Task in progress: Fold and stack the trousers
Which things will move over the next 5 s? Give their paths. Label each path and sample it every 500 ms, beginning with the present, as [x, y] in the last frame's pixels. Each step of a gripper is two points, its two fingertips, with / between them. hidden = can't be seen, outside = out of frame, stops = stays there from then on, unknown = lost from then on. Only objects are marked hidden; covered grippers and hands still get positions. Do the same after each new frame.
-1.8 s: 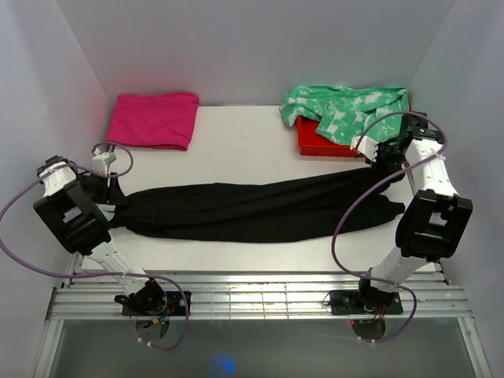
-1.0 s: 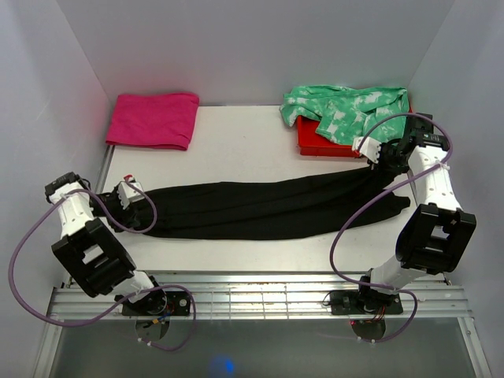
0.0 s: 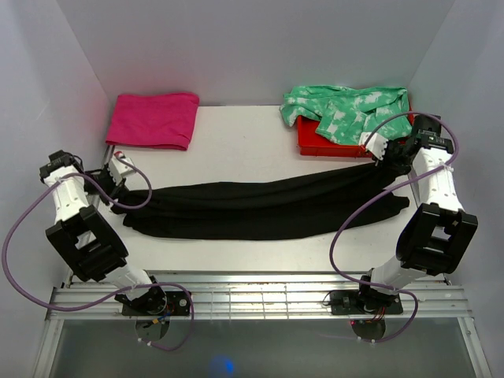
black trousers: [262, 206] [245, 184] [258, 203] [258, 205] [257, 206] [256, 206] [255, 206] [255, 206] [255, 205] [251, 202] [250, 202]
robot's left gripper: [129, 192]/[129, 192] [119, 157]/[119, 157] [135, 203]/[135, 203] [124, 197]/[124, 197] [132, 216]/[132, 216] [125, 214]/[125, 214] [124, 218]/[133, 229] [131, 197]/[143, 209] [134, 208]/[144, 209] [131, 203]/[142, 204] [126, 192]/[139, 196]
robot's right gripper: [385, 163]/[385, 163] [390, 136]/[390, 136] [382, 201]/[382, 201] [398, 182]/[398, 182] [389, 216]/[389, 216] [393, 213]/[393, 213] [401, 212]/[414, 190] [381, 193]/[390, 187] [367, 214]/[379, 211] [395, 184]/[419, 183] [381, 201]/[395, 206]

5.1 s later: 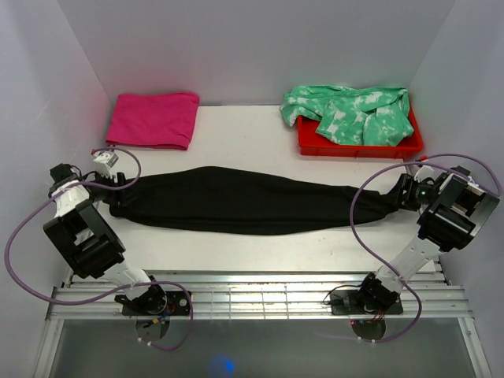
black trousers: [250, 202] [255, 202] [257, 201] [239, 201] [230, 202] [226, 202] stops
robot's left gripper: [127, 191]/[139, 194] [124, 181]/[137, 186] [123, 177]/[141, 187] [127, 183]/[145, 191] [130, 188]/[148, 195] [133, 192]/[150, 198] [134, 192]/[151, 199] [153, 182]/[168, 194] [227, 173]/[234, 185] [220, 197]/[228, 204] [235, 175]/[238, 195]
robot's right gripper: [380, 201]/[390, 205] [393, 201]/[393, 202] [391, 183]/[391, 183] [326, 168]/[327, 168] [265, 179]/[265, 179] [239, 178]/[239, 178] [225, 188]/[235, 188] [231, 167]/[238, 165] [307, 179]/[320, 183] [308, 204]/[311, 205] [301, 188]/[311, 192]

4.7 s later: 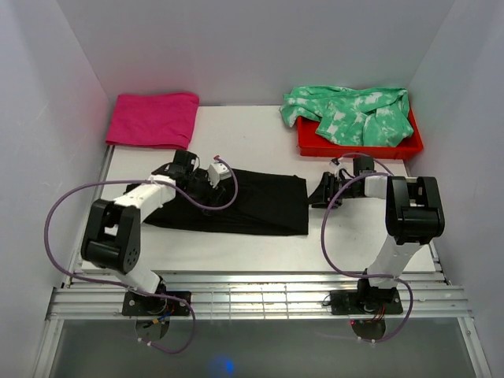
black trousers: [222, 202] [221, 202] [221, 202] [220, 202] [220, 202] [220, 202] [221, 202] [221, 202] [222, 203] [225, 203] [233, 202]
robot's left gripper: [216, 201]/[223, 212] [257, 186]/[257, 206] [307, 226]/[300, 245] [306, 234]/[301, 247] [303, 228]/[298, 243] [300, 240]/[298, 255] [256, 190]/[264, 198] [240, 198]/[248, 198] [239, 195]/[246, 195] [239, 195]/[246, 195] [235, 185]/[243, 187]
robot's right gripper: [306, 202]/[312, 205] [297, 190]/[305, 195] [299, 193]/[299, 193] [299, 195]/[300, 195] [299, 196]/[299, 196] [301, 193]/[301, 193] [302, 187]/[313, 192] [299, 201]/[304, 207] [303, 200]/[311, 205] [300, 200]/[304, 202] [321, 194]/[321, 194]

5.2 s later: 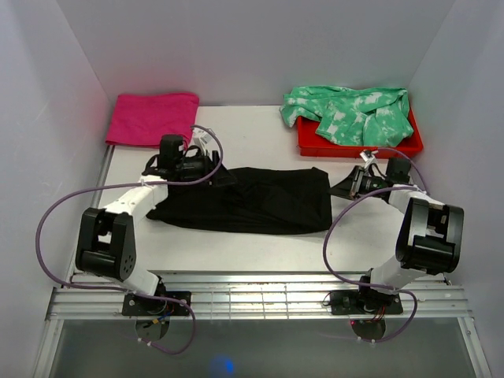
black trousers: [240, 201] [267, 198] [260, 197] [253, 192] [246, 188] [239, 191] [235, 195] stops
robot's left gripper: [229, 178]/[237, 180] [191, 187]/[202, 186] [177, 202]/[188, 199] [184, 204]/[186, 203] [191, 206]/[191, 206] [194, 207]/[194, 207] [194, 207]/[194, 207] [195, 207]/[195, 207] [172, 194]/[176, 193] [201, 202]/[203, 202] [199, 208]/[200, 207]
robot's right gripper: [328, 190]/[328, 191] [338, 175]/[338, 175] [316, 163]/[316, 163] [274, 152]/[274, 152] [227, 159]/[227, 159] [203, 181]/[203, 181] [194, 194]/[194, 194] [189, 193]/[190, 193] [190, 194]/[190, 195] [189, 194]/[190, 194] [192, 174]/[201, 182]

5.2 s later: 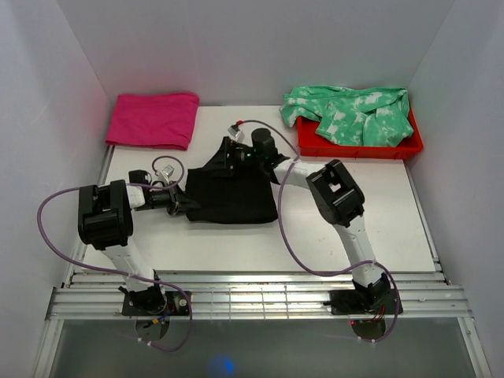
robot's left gripper: [199, 208]/[200, 207] [199, 207]/[200, 206] [197, 197]/[198, 196] [203, 174]/[206, 173] [202, 164]/[205, 161] [165, 167]/[175, 160] [147, 190]/[153, 176] [150, 195]/[156, 182] [173, 203]/[178, 188] [188, 203]/[192, 185] [197, 200]/[197, 181]
robot's right gripper: [204, 168]/[211, 173] [247, 190]/[252, 196] [246, 178]/[250, 184] [238, 160]/[242, 163] [249, 160]/[256, 162] [205, 162]/[218, 141] [198, 215]/[203, 194] [202, 200]/[202, 199] [201, 200]/[202, 198] [206, 202]/[207, 200] [206, 202]/[206, 199]

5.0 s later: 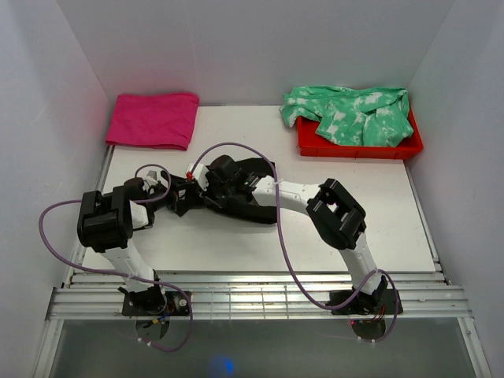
black trousers: [232, 190] [231, 190] [232, 186] [230, 160] [206, 134] [182, 112] [168, 104] [162, 102] [159, 108] [156, 111] [154, 113]
robot's left gripper: [197, 200]/[198, 181] [206, 195]/[206, 180] [207, 188]/[208, 184] [206, 148]/[209, 146] [197, 114]/[201, 115] [160, 96]/[164, 97] [142, 97]/[147, 97] [139, 90]/[143, 90] [130, 108]/[134, 108] [126, 118]/[130, 118] [100, 114]/[120, 112]
robot's right gripper: [206, 202]/[206, 199] [203, 197]/[204, 195] [203, 205]/[210, 190] [261, 161]/[278, 143] [279, 164]/[297, 148] [279, 168]/[297, 152] [278, 171]/[295, 155] [277, 172]/[294, 156] [276, 174]/[293, 159] stops

